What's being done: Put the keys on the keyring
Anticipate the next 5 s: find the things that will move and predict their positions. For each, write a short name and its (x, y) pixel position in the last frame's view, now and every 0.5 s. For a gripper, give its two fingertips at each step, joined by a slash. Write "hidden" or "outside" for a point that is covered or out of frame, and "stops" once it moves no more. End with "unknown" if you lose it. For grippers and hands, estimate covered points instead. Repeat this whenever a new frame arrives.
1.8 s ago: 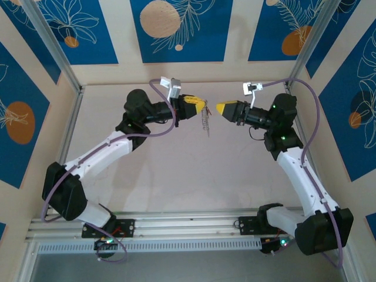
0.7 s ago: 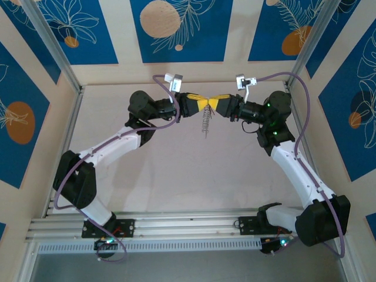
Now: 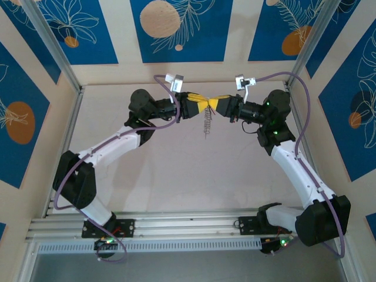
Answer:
robot's left gripper: (207, 101)/(207, 103) (202, 98)/(203, 104) (198, 97)/(199, 104) (201, 103)/(201, 110) (203, 107)/(204, 110) (205, 107)/(205, 107) (203, 100)/(204, 100) (203, 99)/(203, 99) (203, 100)/(203, 100) (204, 102)/(204, 102) (205, 103)/(205, 103)
robot's right gripper: (209, 101)/(209, 100) (210, 101)/(210, 101) (209, 105)/(210, 105) (206, 109)/(206, 109) (206, 109)/(206, 109) (214, 104)/(217, 101) (210, 120)/(210, 120) (213, 118)/(214, 117) (218, 116)/(219, 116) (209, 118)/(214, 116) (207, 110)/(212, 108)

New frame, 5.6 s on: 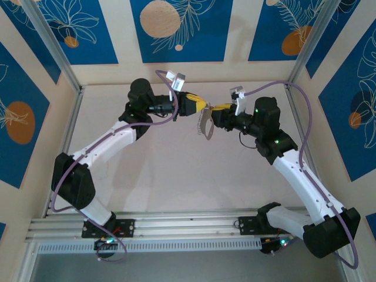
key with red tag: (210, 111) (210, 111) (211, 110) (213, 109) (215, 108) (216, 108) (215, 107) (214, 107) (214, 107) (213, 106) (209, 103)

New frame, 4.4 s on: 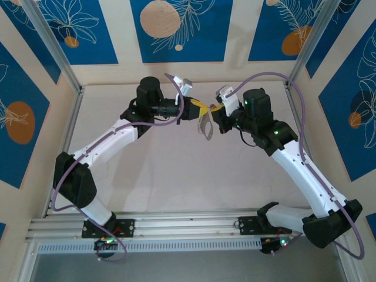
metal key holder with rings: (205, 125) (205, 119) (201, 123) (195, 125) (193, 129) (195, 137) (198, 141) stops
key with red tag: (213, 107) (210, 102) (203, 105) (202, 113) (207, 125) (213, 142) (215, 155) stops
robot's left gripper: (208, 110)/(208, 110) (205, 106)/(208, 112) (177, 98)/(184, 104) (171, 98)/(179, 103) (172, 98)/(179, 103) (174, 100)/(181, 105) (177, 103)/(183, 108) (169, 103)/(181, 112) (122, 121)/(143, 124) (110, 134)/(131, 135) (115, 133)/(135, 136)
robot's right gripper: (211, 111)/(212, 110) (209, 105)/(209, 105) (202, 109)/(203, 108) (191, 112)/(191, 112) (206, 125)/(206, 124) (211, 140)/(211, 140) (211, 158)/(219, 158) (221, 131)/(240, 135) (255, 125)/(274, 135) (251, 133)/(271, 138) (241, 131)/(260, 132)

